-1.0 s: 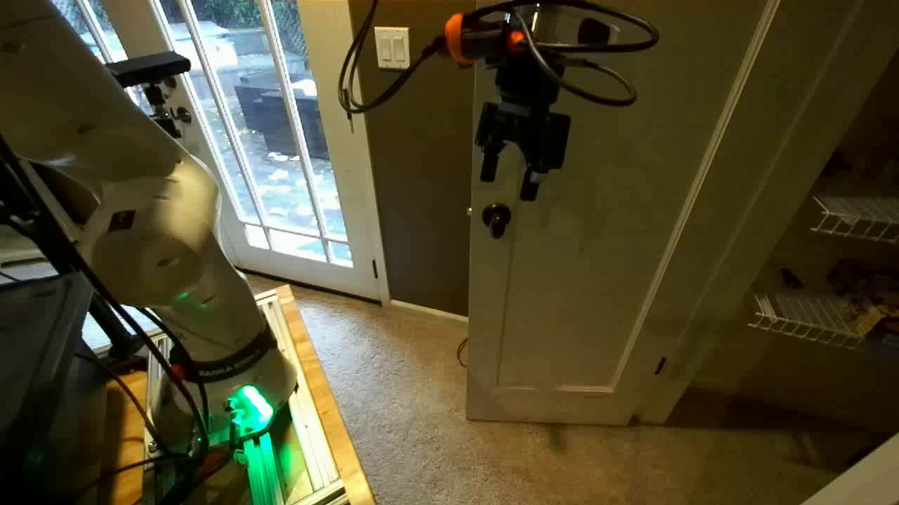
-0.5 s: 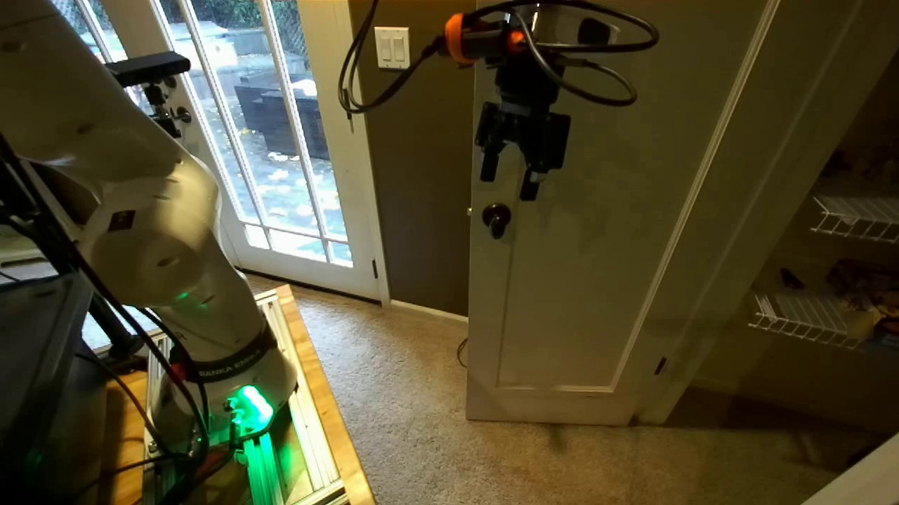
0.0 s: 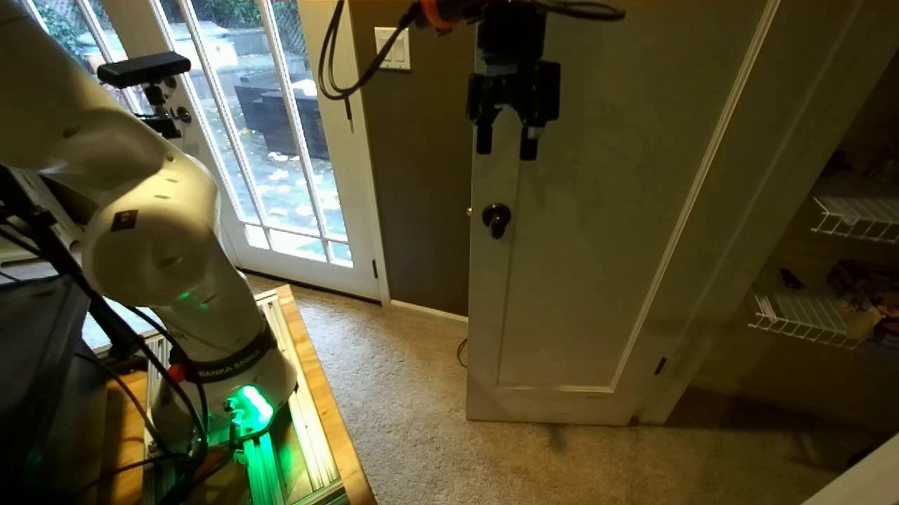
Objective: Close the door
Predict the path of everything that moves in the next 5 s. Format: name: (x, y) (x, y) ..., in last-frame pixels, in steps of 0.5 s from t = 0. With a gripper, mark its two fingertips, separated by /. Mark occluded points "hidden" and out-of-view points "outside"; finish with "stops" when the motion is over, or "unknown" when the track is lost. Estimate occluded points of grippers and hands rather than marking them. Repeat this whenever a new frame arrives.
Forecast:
white panel door with dark knob: (607, 196) (607, 196) (607, 196) (607, 196) (607, 196) (607, 196) (607, 196) (607, 196) (611, 198) (619, 202) (634, 209)
gripper: (527, 156)/(486, 153) (487, 83)/(451, 104) (469, 36)/(435, 80) (458, 34)/(425, 80) (456, 16)/(424, 63) outside/(424, 32) outside/(447, 17) outside/(465, 23) outside/(476, 31) outside/(484, 38) outside/(501, 45)

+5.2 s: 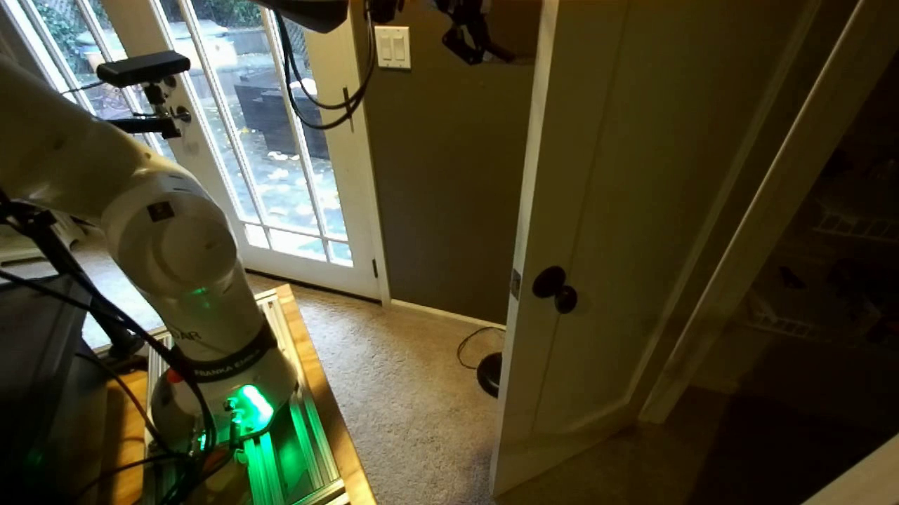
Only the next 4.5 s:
white panel door with dark knob: (641, 212) (661, 216) (681, 220) (695, 223) (706, 225) (726, 230) (742, 233) (747, 233) (765, 240) (785, 262)
gripper: outside/(515, 54) outside/(530, 67) outside/(560, 69) (647, 51)/(623, 114) (690, 72)/(685, 89) (736, 76)/(735, 78) (735, 89)/(735, 90) (748, 158)/(747, 159) (786, 179)/(785, 180) (887, 206)/(886, 207)

